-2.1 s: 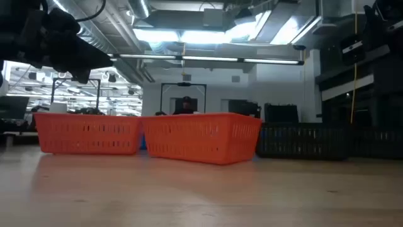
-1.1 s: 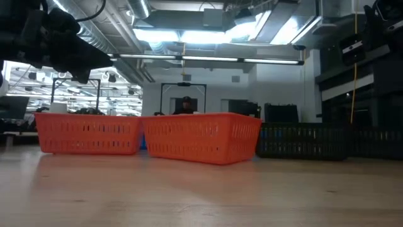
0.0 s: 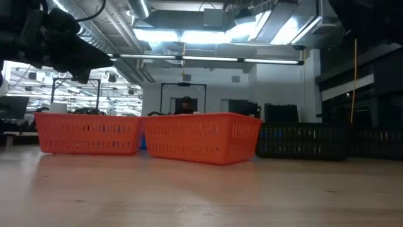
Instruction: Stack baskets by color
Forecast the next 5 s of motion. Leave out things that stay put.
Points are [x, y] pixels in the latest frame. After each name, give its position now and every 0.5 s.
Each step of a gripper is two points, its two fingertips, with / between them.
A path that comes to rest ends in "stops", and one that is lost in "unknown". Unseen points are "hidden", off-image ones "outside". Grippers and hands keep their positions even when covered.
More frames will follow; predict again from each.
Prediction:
robot's left gripper: [113, 62]/[110, 58] [113, 62]/[110, 58] [114, 29]/[111, 24] [113, 33]/[113, 28] [129, 18]/[131, 15] [135, 42]/[136, 40] [135, 45]/[136, 44] stops
robot's right gripper: outside/[332, 0] outside outside [305, 22]/[310, 29] [260, 35]/[265, 41] [229, 85]/[232, 89] [218, 116]/[220, 117] [217, 116]/[218, 116] [226, 124]/[227, 124] [231, 136]/[231, 135] [219, 110]/[219, 110]

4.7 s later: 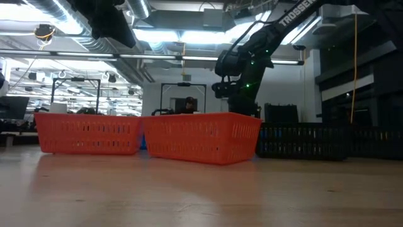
blue plastic basket: hidden [207, 87] [223, 93] [236, 98] [243, 102] [246, 104] [251, 110] [254, 115] [249, 116] [250, 122] [250, 123]
robot's right gripper: [230, 136]/[230, 135] [211, 77]/[211, 77] [229, 73]/[229, 73] [245, 94]/[245, 94] [252, 96]/[252, 96] [255, 97]/[255, 97] [257, 111]/[257, 111] [252, 112]/[252, 112] [246, 111]/[246, 111] [241, 109]/[242, 109] [247, 105]/[249, 104]

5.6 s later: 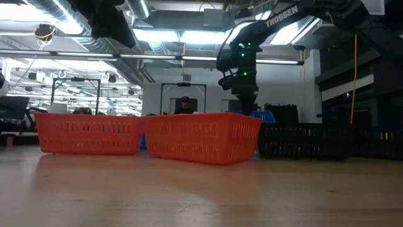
blue plastic basket: [250, 123] [248, 119] [246, 114] [245, 119] [247, 120] [248, 120] [247, 119] [251, 125] hidden hidden hidden
robot's left gripper: [135, 46]/[136, 44] [135, 46]/[136, 44] [135, 46]/[136, 44] [135, 46]/[136, 44] [135, 46]/[136, 44] [135, 46]/[136, 44] [135, 46]/[136, 44] [135, 46]/[136, 44] [135, 46]/[136, 44] [123, 60]/[126, 57] [107, 105]/[112, 104]
robot's right gripper: [245, 117]/[247, 116] [249, 112]/[249, 112] [247, 109]/[247, 109] [243, 114]/[244, 115] [245, 113]/[246, 115] [248, 114]/[248, 114] [246, 111]/[246, 111] [248, 117]/[249, 118] [222, 89]/[223, 92] [181, 72]/[182, 73] [219, 59]/[220, 61]

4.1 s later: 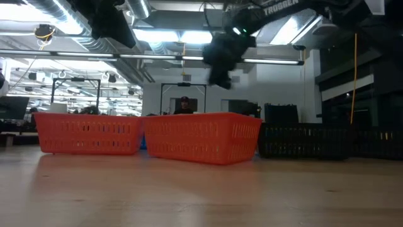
blue plastic basket: [137, 137] [137, 137] [137, 137] [140, 137] [152, 137] hidden hidden hidden hidden hidden hidden
robot's left gripper: [135, 46]/[136, 44] [107, 76]/[110, 74] [105, 108]/[111, 107] [85, 113]/[90, 113] [150, 129]/[154, 127] [133, 92]/[136, 90] [113, 73]/[116, 71] stops
robot's right gripper: [205, 79]/[205, 82] [191, 66]/[192, 68] [223, 58]/[224, 60] [228, 60]/[228, 62] [234, 61]/[234, 63] [224, 64]/[224, 65] [189, 93]/[190, 94] [193, 108]/[194, 110] [178, 103]/[179, 104] [182, 112]/[187, 116] [188, 120]/[192, 122]

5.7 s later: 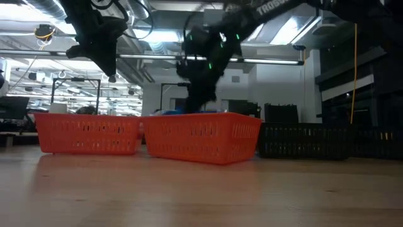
blue plastic basket: [188, 124] [218, 113] [248, 102] [246, 110] [244, 119] [242, 128] hidden hidden hidden hidden hidden
robot's right gripper: [183, 112]/[183, 112] [224, 75]/[224, 75] [236, 109]/[236, 109] [229, 110]/[229, 110] [226, 117]/[226, 118] [230, 116]/[231, 119] [228, 95]/[230, 99] [211, 109]/[212, 113] [235, 134]/[237, 135] [251, 135]/[254, 136] [261, 135]/[264, 134]

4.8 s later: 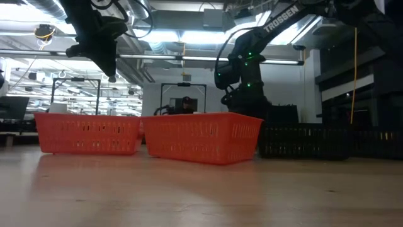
black plastic basket: [377, 143] [377, 143] [377, 143] [326, 142] [287, 141] hidden hidden hidden hidden hidden hidden
robot's left gripper: [113, 75]/[116, 74] [125, 71]/[127, 70] [142, 79]/[144, 77] [141, 75]/[143, 73] [141, 73]/[143, 71] [142, 73]/[144, 71] [142, 73]/[144, 71] [142, 73]/[144, 71] [142, 72]/[144, 70] [149, 70]/[150, 68] [170, 66]/[170, 65]
robot's right gripper: [256, 136]/[259, 135] [287, 116]/[289, 117] [331, 89]/[334, 91] [330, 144]/[335, 144] [232, 91]/[235, 96] [330, 104]/[332, 107] [358, 133]/[357, 137] [249, 112]/[251, 119] [294, 87]/[297, 88] [290, 54]/[293, 60] [280, 50]/[282, 58]

